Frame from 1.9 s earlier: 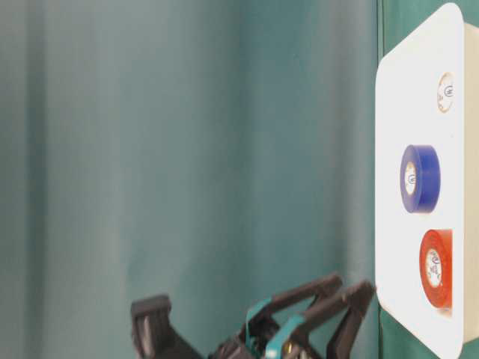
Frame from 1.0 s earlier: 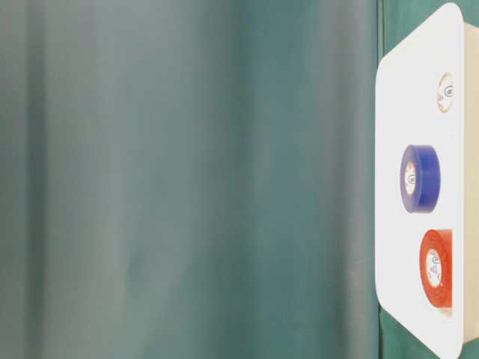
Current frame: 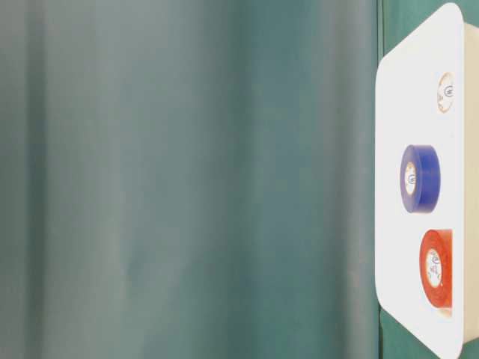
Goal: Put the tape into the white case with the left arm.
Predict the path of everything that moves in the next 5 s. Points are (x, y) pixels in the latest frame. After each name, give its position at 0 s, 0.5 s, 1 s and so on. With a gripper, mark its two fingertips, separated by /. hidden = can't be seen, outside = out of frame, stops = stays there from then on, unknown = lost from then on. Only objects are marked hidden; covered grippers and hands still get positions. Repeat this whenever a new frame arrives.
black tape roll: hidden hidden hidden hidden hidden hidden hidden hidden hidden (439, 308) (419, 227)
robot's left gripper: outside outside outside outside outside outside outside outside outside (393, 269)/(404, 276) (372, 182)/(381, 182)

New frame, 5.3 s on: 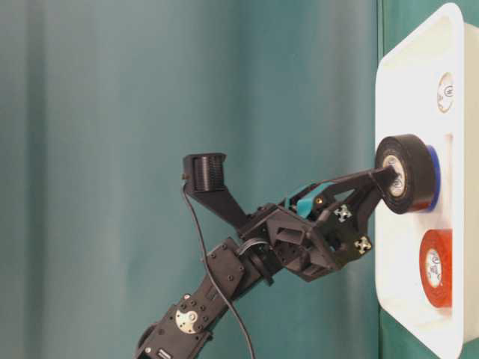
black tape roll: (406, 174) (451, 178) stops
robot's left gripper: (378, 171)/(387, 171) (374, 178)/(412, 175) (358, 206)/(395, 210) (334, 240)/(374, 260) (316, 296)/(359, 337) (305, 354)/outside outside outside outside (403, 321)/outside (462, 290)/outside

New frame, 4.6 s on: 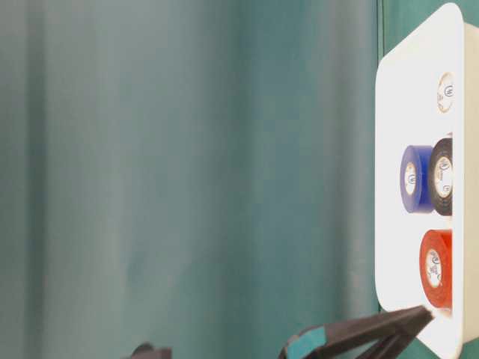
yellow tape roll: hidden hidden hidden hidden hidden hidden (461, 308) (422, 279) (382, 251) (399, 255) (410, 258)
robot's left gripper: (415, 309)/outside (468, 288)/outside outside outside outside outside (425, 284)/(442, 297) (351, 246)/(363, 250) (357, 246)/(368, 247) (363, 254)/(378, 255) (348, 262)/(380, 267)

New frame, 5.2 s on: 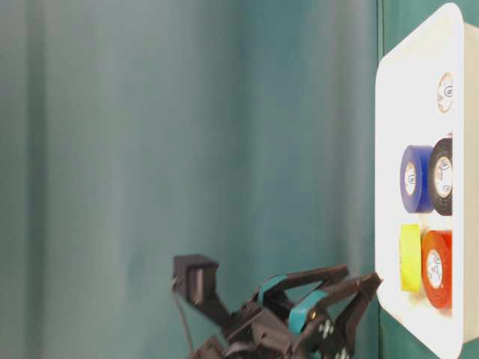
robot's left gripper: (338, 267)/(372, 278) (345, 288)/(385, 314) (330, 327)/outside outside outside (358, 288)/(397, 341) (399, 210)/(454, 248) (458, 111)/outside outside outside outside

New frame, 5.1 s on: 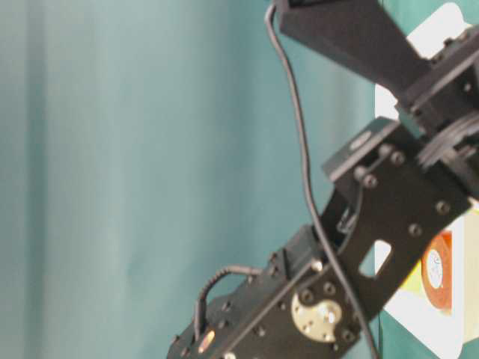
teal tape roll: hidden hidden hidden (430, 45) (415, 78) (400, 111) (403, 125) (417, 115) (422, 108) stops
robot's left gripper: outside outside outside (380, 46)/(392, 40) (345, 96)/(354, 91) (343, 126)/(353, 123) (360, 133)/(373, 128) (344, 134)/(383, 122) (321, 154)/(363, 151) (313, 200)/(354, 211) (289, 265)/(317, 292)

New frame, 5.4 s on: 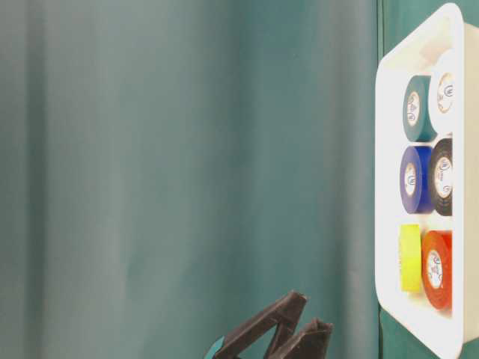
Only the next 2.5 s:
robot's left gripper: (288, 295)/(311, 331) (272, 319)/outside outside outside outside outside

